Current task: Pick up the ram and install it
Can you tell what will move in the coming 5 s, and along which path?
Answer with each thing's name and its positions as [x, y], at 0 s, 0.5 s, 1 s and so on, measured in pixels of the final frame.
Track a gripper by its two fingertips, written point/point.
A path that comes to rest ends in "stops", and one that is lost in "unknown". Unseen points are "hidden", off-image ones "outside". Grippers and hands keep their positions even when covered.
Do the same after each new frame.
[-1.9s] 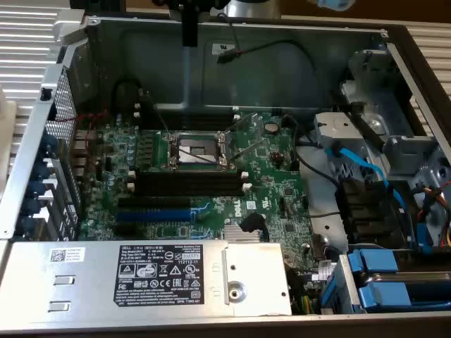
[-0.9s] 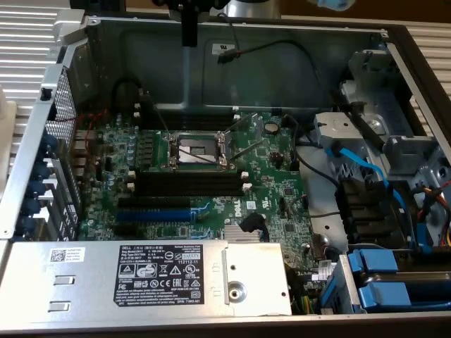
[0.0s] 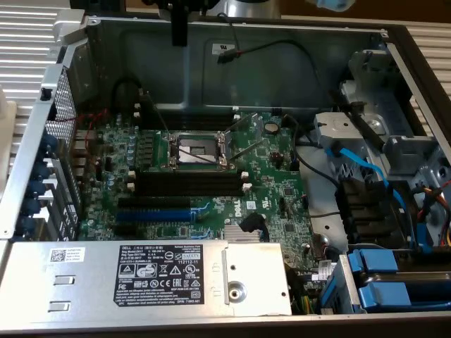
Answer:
gripper: [183, 41]/[183, 41] [164, 40]/[163, 40] [139, 39]/[138, 39] [115, 38]/[114, 38] [91, 39]/[91, 39] [71, 44]/[70, 44] [58, 49]/[57, 49] [63, 56]/[62, 56] [59, 54]/[59, 54] [34, 52]/[33, 52] [8, 51]/[7, 51]

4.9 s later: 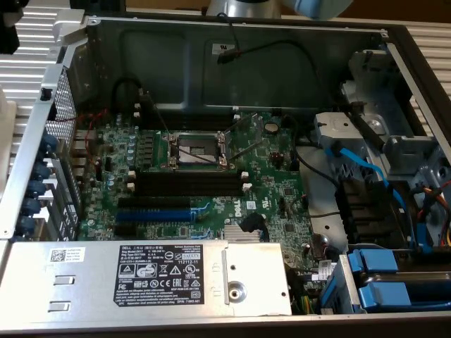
gripper: [13, 51]/[13, 51] outside outside outside outside outside outside outside outside outside outside

